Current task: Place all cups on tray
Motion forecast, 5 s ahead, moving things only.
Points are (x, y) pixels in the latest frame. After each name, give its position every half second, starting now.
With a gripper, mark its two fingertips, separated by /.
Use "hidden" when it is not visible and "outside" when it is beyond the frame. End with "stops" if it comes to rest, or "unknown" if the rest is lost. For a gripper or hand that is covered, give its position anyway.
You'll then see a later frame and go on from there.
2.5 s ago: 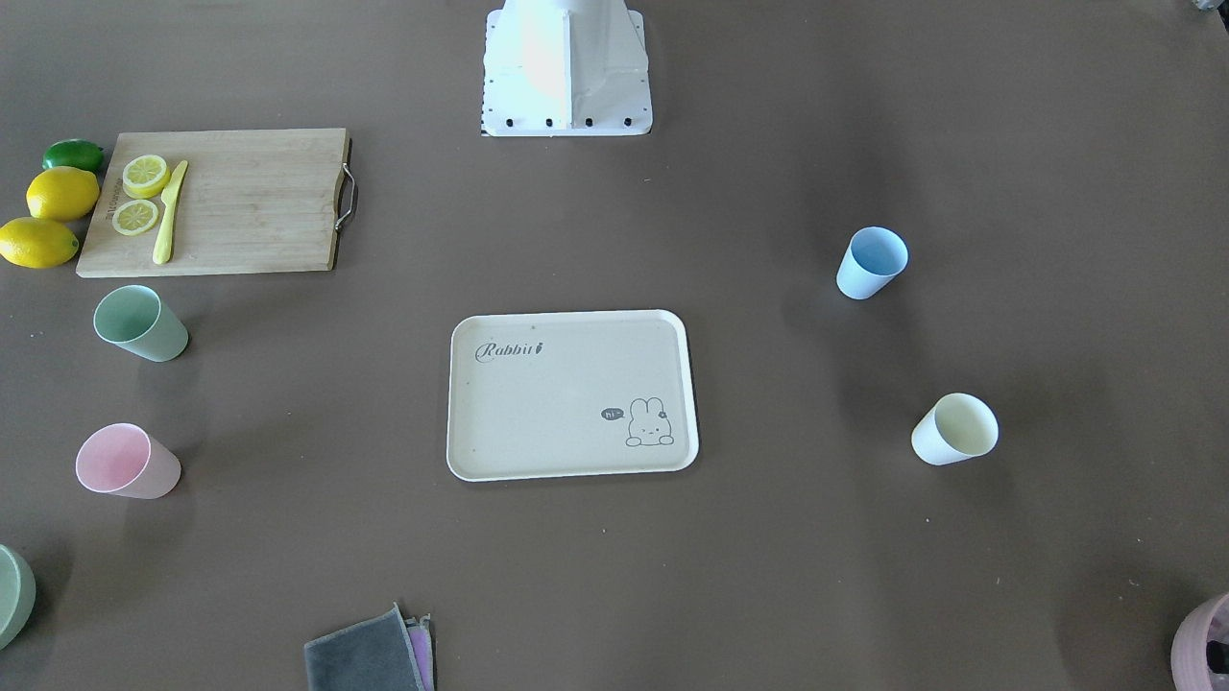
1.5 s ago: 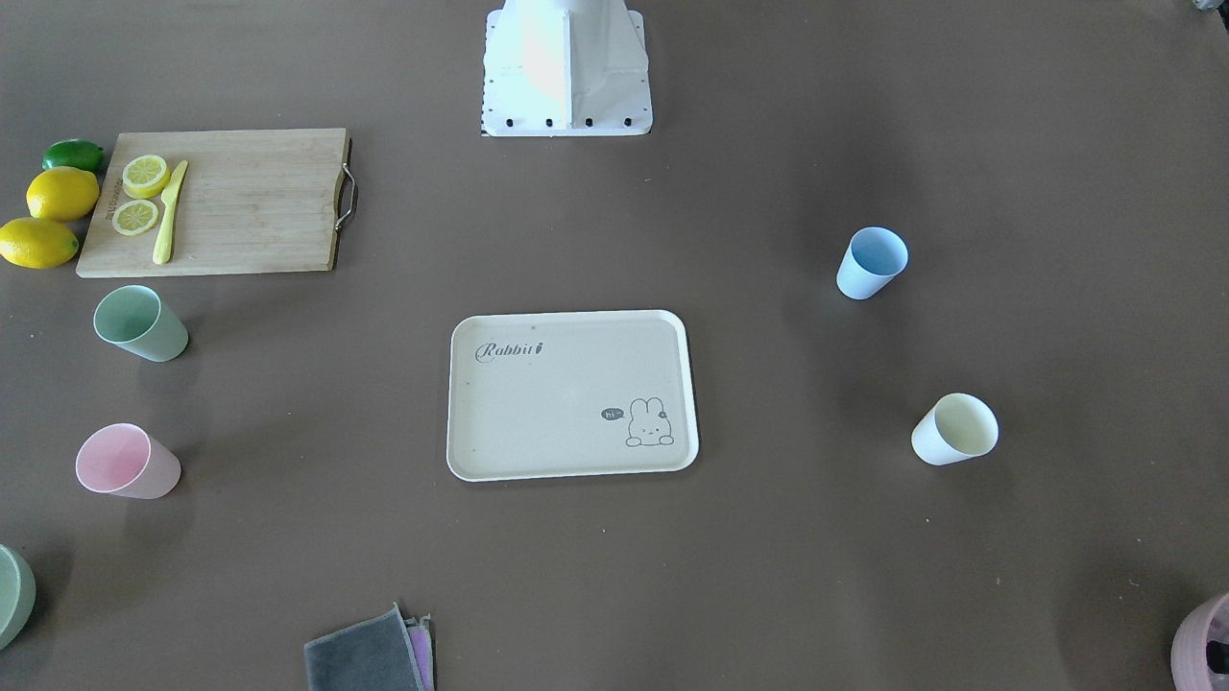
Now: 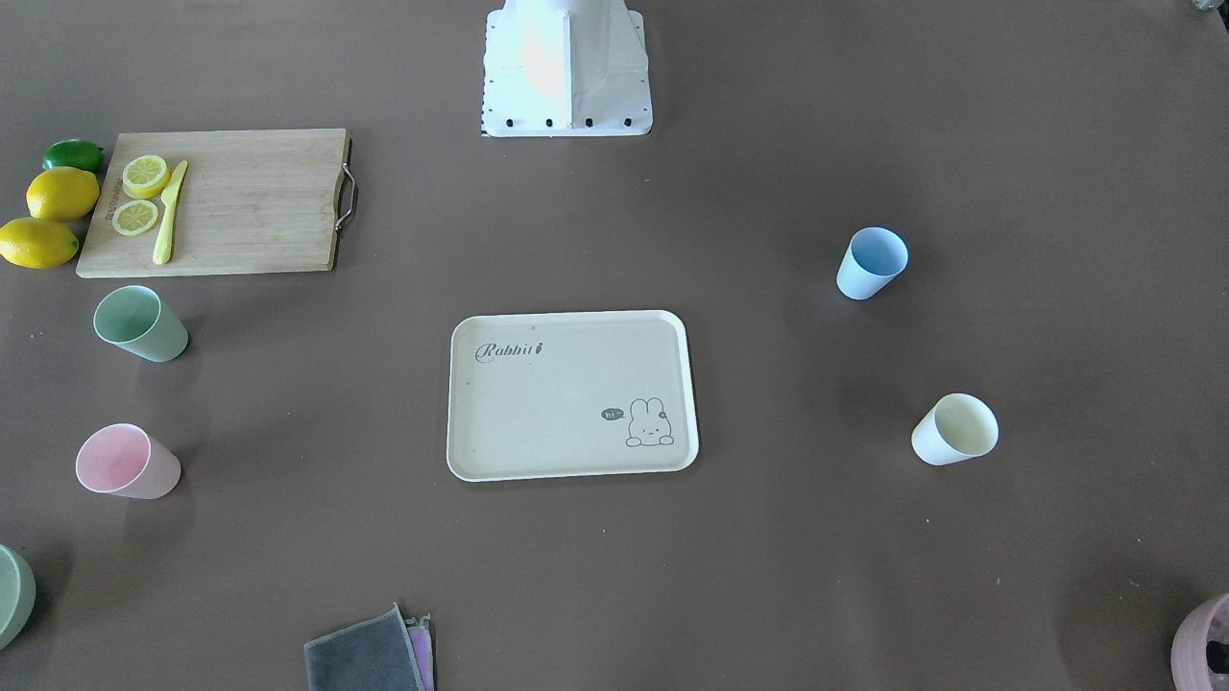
cream cup: (954, 428) (954, 428) (954, 428) (952, 428) (945, 430) (937, 432) (855, 423) (756, 412) (663, 401) stops
robot's left gripper: outside outside/(1163, 370) (1077, 436)/(1006, 418) (1029, 441)/(963, 425) (993, 438)/(955, 427) (962, 438)/(960, 437) (887, 442)/(885, 441) (726, 413)/(724, 413) (689, 401)/(687, 401) (693, 405)/(672, 401) (831, 416)/(757, 401)
robot's right gripper: outside outside (65, 370)/outside (70, 371)/outside (72, 370)/outside (73, 369)/outside (72, 368)/outside (73, 368)/outside (77, 368)/outside (81, 368)/outside (93, 389)/(8, 397)

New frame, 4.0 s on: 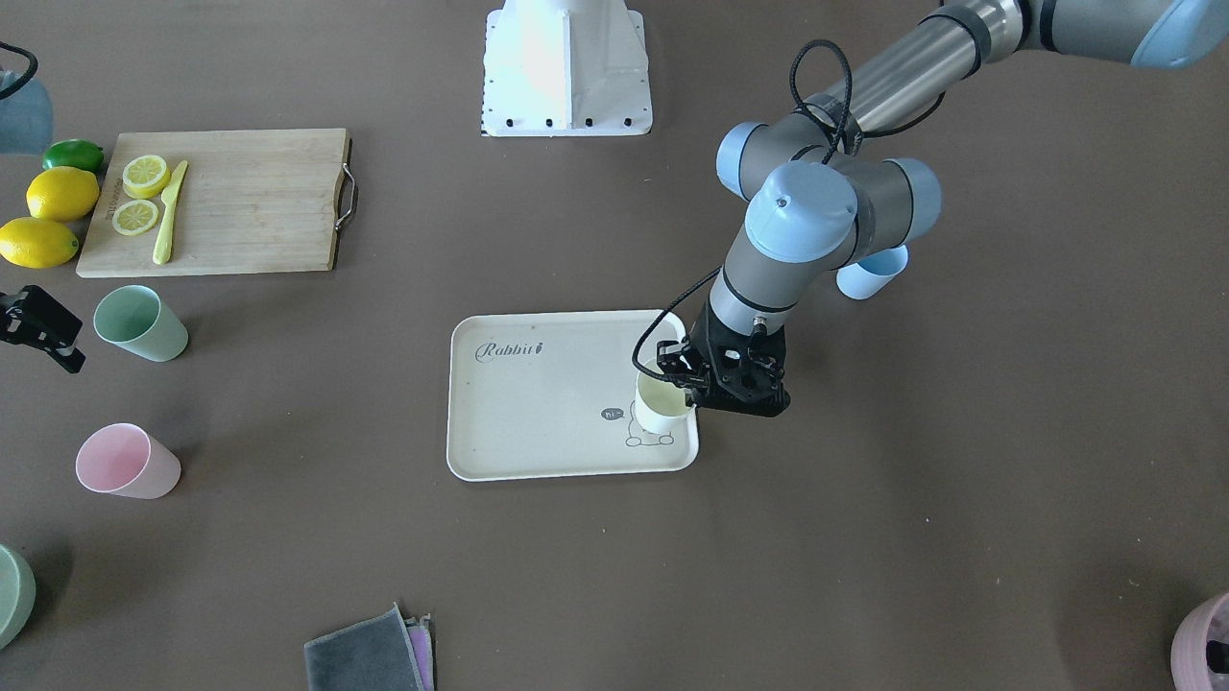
pink cup: (127, 461) (127, 461) (127, 461) (127, 461) (127, 461) (142, 463) (159, 466) (317, 443) (467, 420) (476, 419) (485, 419)
robot's left gripper: (690, 401)/(688, 401) (691, 404)/(673, 401) (816, 416)/(745, 403) (1023, 403)/(939, 378) (1047, 400)/(962, 375) (1048, 401)/(962, 375) (1047, 401)/(962, 375) (1045, 401)/(960, 376) (1041, 401)/(956, 376) (1039, 401)/(954, 375) (1017, 371)/(936, 353)
robot's right gripper: (77, 368)/outside (80, 367)/outside (92, 386)/(7, 393) (106, 435)/(22, 442) (111, 452)/(37, 456) (105, 457)/(81, 458) (127, 468)/(123, 468) (296, 455)/(292, 455) (441, 417)/(438, 416) (481, 409)/(450, 407) (453, 419)/(378, 417)

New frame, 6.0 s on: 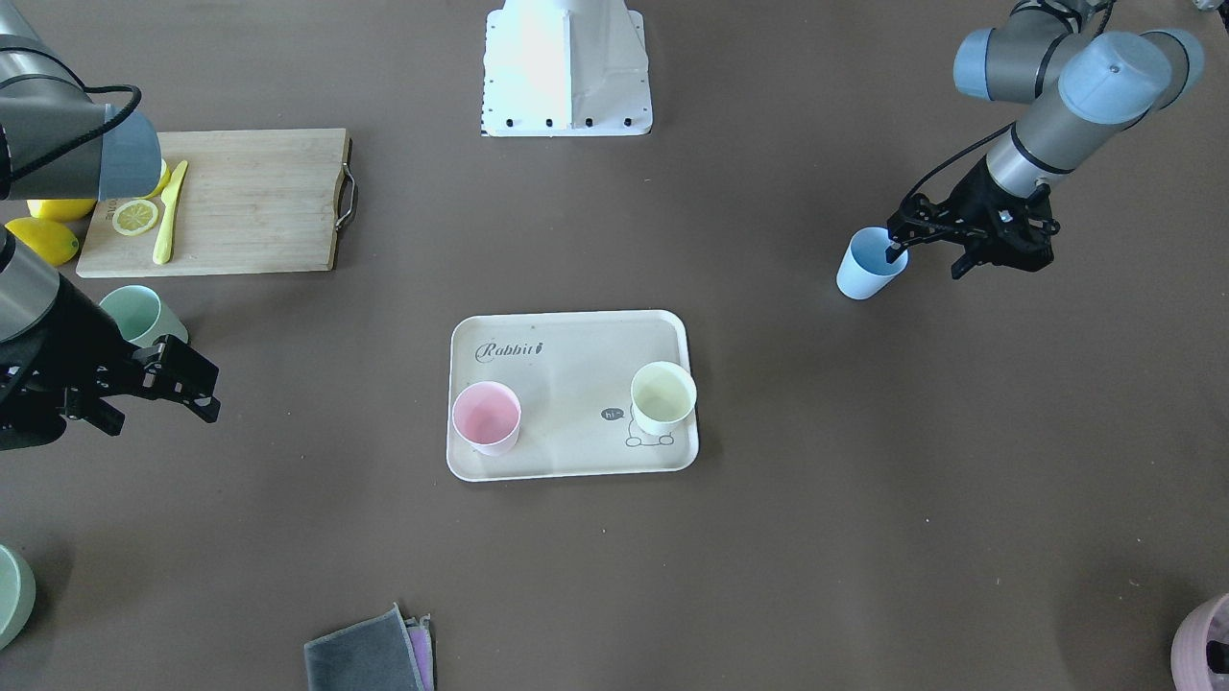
blue cup: (872, 263) (854, 266) (837, 270) (805, 277) (735, 293) (665, 310) (651, 315) stops
robot's left gripper: (942, 276)/(883, 260) (920, 273)/(868, 260) (879, 274)/(875, 273) (817, 289)/(815, 288) (721, 299)/(719, 298) (676, 318)/(673, 317) (678, 324)/(656, 321) (787, 348)/(713, 341) (981, 379)/(895, 366) (1013, 381)/(925, 367) (1011, 378)/(924, 364)
robot's right gripper: (214, 414)/(125, 427) (201, 414)/(112, 427) (168, 413)/(78, 427) (104, 396)/(14, 411) (85, 385)/outside (88, 383)/outside (101, 381)/(14, 394) (108, 353)/(23, 364) (108, 306)/(31, 316) (125, 308)/(58, 316) (130, 321)/(83, 327)

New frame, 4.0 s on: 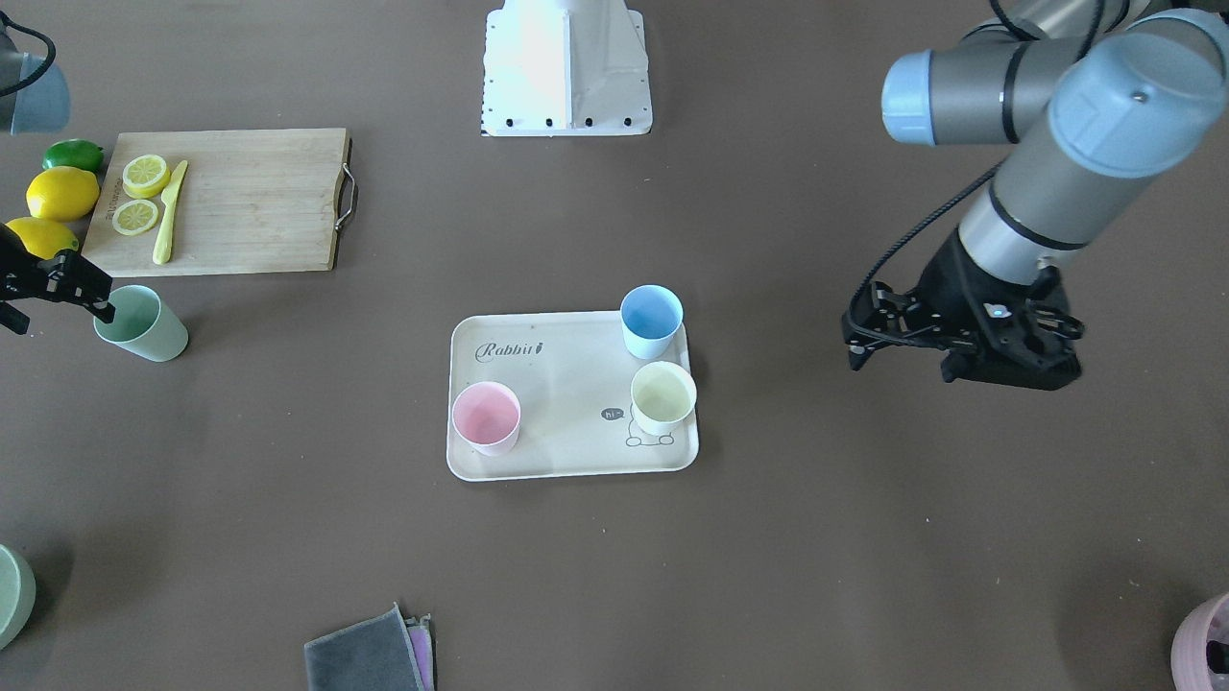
green cup: (140, 322) (141, 321) (143, 320) (144, 319) (263, 329) (384, 340) (504, 351) stops
robot's left gripper: (975, 378)/(889, 365) (1013, 381)/(925, 367) (1011, 378)/(924, 364) (1007, 374)/(920, 360) (1006, 374)/(920, 359) (1000, 373)/(914, 358) (995, 371)/(910, 357) (1002, 367)/(920, 353) (1107, 334)/(1025, 320) outside/(1200, 251) outside/(1210, 199)
robot's right gripper: (107, 308)/(31, 318) (124, 307)/(57, 315) (129, 321)/(82, 327) (138, 330)/(135, 330) (292, 341)/(289, 342) (453, 343)/(450, 343) (492, 350)/(474, 349) (448, 369)/(379, 365) (155, 346)/(70, 354) outside outside

